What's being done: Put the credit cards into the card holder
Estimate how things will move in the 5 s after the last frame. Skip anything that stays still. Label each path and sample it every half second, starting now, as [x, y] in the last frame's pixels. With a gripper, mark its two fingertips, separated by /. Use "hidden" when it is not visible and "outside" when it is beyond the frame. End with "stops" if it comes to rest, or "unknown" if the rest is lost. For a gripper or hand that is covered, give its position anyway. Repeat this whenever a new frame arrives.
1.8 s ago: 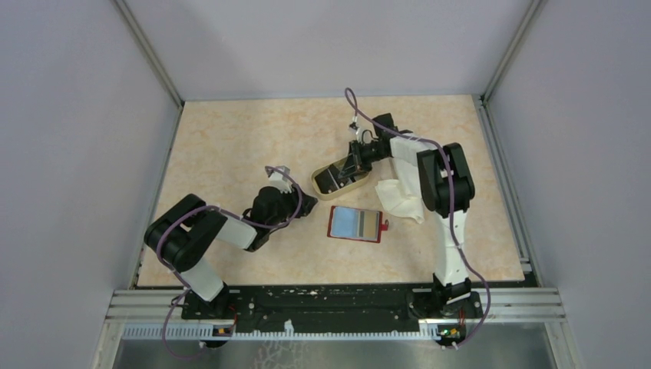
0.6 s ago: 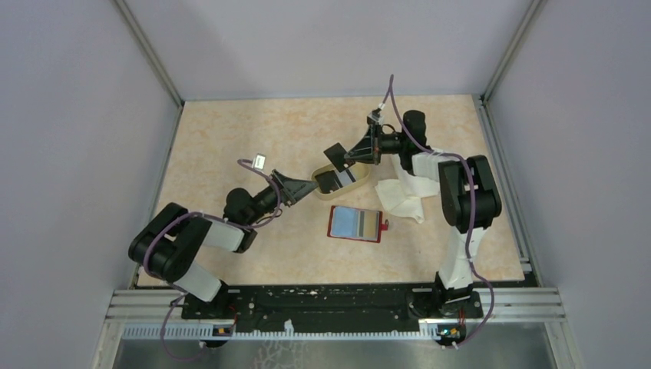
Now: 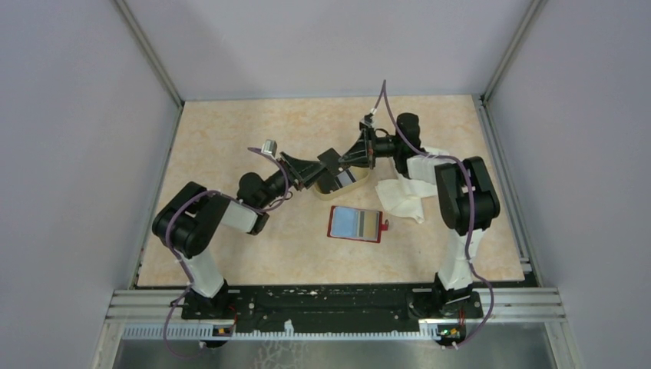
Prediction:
black credit card: [332, 161] [326, 174] [323, 190] [321, 206] [323, 213] [326, 221] [328, 227] [328, 230] [325, 238] [324, 246] [328, 251]
robot's left gripper: [325, 167]/[324, 162] [327, 161]/[327, 161] [314, 199]/[314, 199] [319, 204]/[319, 204] [322, 206]/[322, 206] [309, 200]/[319, 225] [314, 217]/[321, 236] [322, 228]/[323, 235] [317, 231]/[317, 231] [316, 241]/[316, 241] [316, 243]/[316, 243]
robot's right gripper: [337, 162]/[337, 162] [333, 163]/[334, 165] [342, 195]/[345, 169] [334, 228]/[335, 203] [328, 214]/[328, 213] [331, 221]/[331, 221] [335, 230]/[335, 230] [334, 234]/[334, 234] [347, 216]/[348, 201] [363, 197]/[363, 197] [345, 213]/[345, 213]

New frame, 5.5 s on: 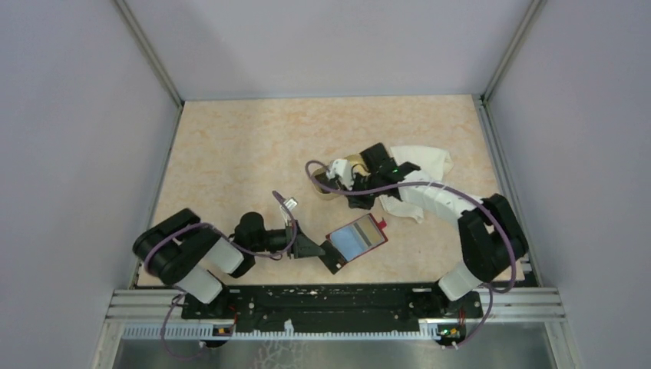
black credit card: [332, 257] [342, 246] [350, 238] [349, 239] [350, 240] [351, 240] [353, 240] [355, 240] [357, 239] stops
robot's left gripper: [325, 252]/[325, 252] [341, 239]/[341, 239] [344, 235]/[344, 235] [342, 236]/[342, 236] [343, 238]/[343, 238] [344, 237]/[344, 237] [346, 237]/[346, 237] [347, 237]/[347, 237] stops
robot's right gripper: [350, 206]/[350, 205] [359, 201]/[360, 198] [370, 205]/[371, 203] [371, 209]/[372, 207] [372, 211]/[373, 209] [372, 213]/[373, 212] [371, 216]/[372, 214] [362, 227]/[363, 225] [364, 221]/[364, 218] [364, 215]/[365, 213] [364, 215]/[365, 213]

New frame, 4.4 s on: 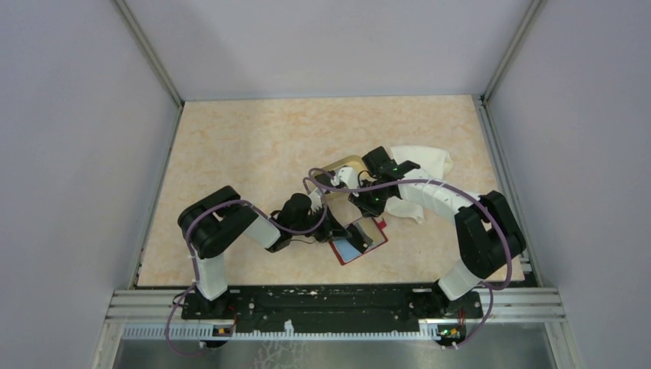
robot's right gripper: [364, 215]/[365, 213] [364, 215]/[365, 213] [364, 215]/[365, 213] [365, 216]/[366, 213] [362, 214]/[362, 212] [365, 237]/[364, 232] [363, 240]/[361, 235] [361, 238]/[360, 233] [362, 238]/[360, 233] [355, 237]/[355, 235] [361, 223]/[361, 220]

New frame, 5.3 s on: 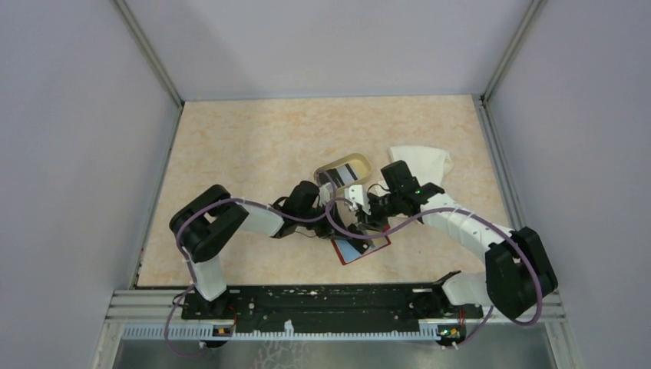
black credit card: [358, 240] [351, 237] [345, 234] [342, 232] [340, 229] [337, 232] [336, 234] [342, 235] [348, 237] [352, 238] [353, 239]
robot's left gripper: [350, 237]/[351, 236] [339, 234]/[339, 234] [338, 235]/[338, 235] [326, 232]/[329, 247] [331, 223]/[332, 229] [336, 223]/[336, 223] [334, 236]/[334, 236] [342, 232]/[342, 232] [346, 234]/[346, 234] stops
robot's right gripper: [357, 227]/[356, 217] [355, 238]/[352, 223] [349, 239]/[347, 228] [344, 232]/[344, 232] [341, 229]/[341, 229] [340, 226]/[340, 226] [366, 205]/[370, 195] [393, 223]/[393, 222] [391, 230]/[392, 229] stops

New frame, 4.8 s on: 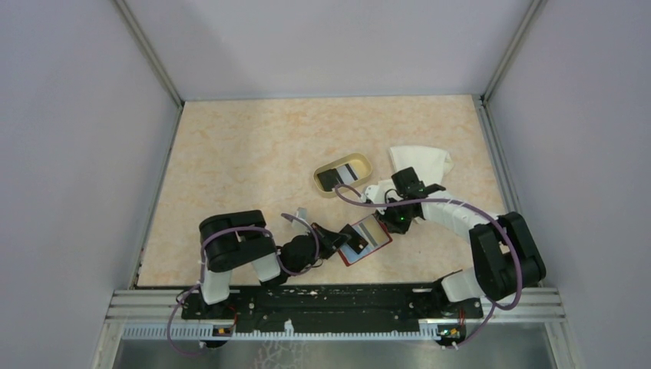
black credit card: [353, 239] [354, 239] [356, 239] [357, 240] [359, 241] [364, 241] [366, 239] [368, 239] hidden hidden hidden
robot's left gripper: [350, 236]/[350, 236] [350, 235]/[350, 235] [351, 236]/[351, 236] [352, 236]/[352, 236] [356, 238]/[356, 238] [360, 239]/[360, 239] [363, 236]/[363, 236] stops
robot's right gripper: [389, 231]/[389, 230] [388, 231]/[389, 230] [388, 231]/[389, 230] [388, 231]/[388, 230] [388, 231]/[388, 230] [388, 231]/[388, 230] [388, 231]/[388, 229] [370, 241]/[370, 240] [361, 254]/[361, 254] [365, 247]/[365, 247] [375, 238]/[375, 238]

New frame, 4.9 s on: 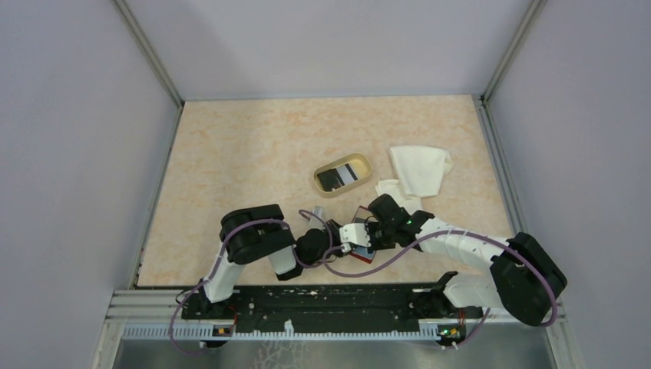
robot's left gripper: [366, 236]/[367, 235] [364, 236]/[365, 234] [355, 239]/[355, 238] [352, 241]/[352, 241] [352, 241]/[352, 241] [352, 240]/[352, 240] [351, 241]/[351, 241] [351, 229]/[354, 229] [319, 239]/[335, 245] [325, 256]/[338, 255] [335, 256]/[346, 246]
robot's right gripper: [374, 239]/[374, 239] [370, 246]/[370, 246] [366, 244]/[366, 244] [359, 236]/[359, 236] [362, 221]/[362, 221] [360, 236]/[360, 236] [364, 228]/[364, 228] [369, 222]/[374, 210] [376, 222]/[381, 206] [379, 222]/[384, 213] [376, 223]/[379, 219]

